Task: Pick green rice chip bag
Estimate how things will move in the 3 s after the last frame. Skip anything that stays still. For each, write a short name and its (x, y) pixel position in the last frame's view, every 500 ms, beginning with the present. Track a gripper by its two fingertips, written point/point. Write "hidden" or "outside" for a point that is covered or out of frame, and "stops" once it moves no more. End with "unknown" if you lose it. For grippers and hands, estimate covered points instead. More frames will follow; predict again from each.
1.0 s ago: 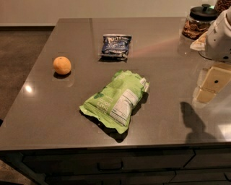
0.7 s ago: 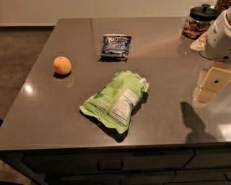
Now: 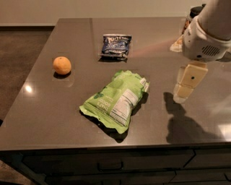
green rice chip bag: (116, 100) (116, 100) (116, 100) (116, 100) (115, 99) (115, 90) (115, 80)
robot gripper: (178, 101)/(171, 48) (160, 101)/(153, 53) (146, 103)/(142, 60) (136, 105)/(134, 72) (129, 103)/(129, 91) (129, 91)/(129, 82) (129, 79)/(129, 73)

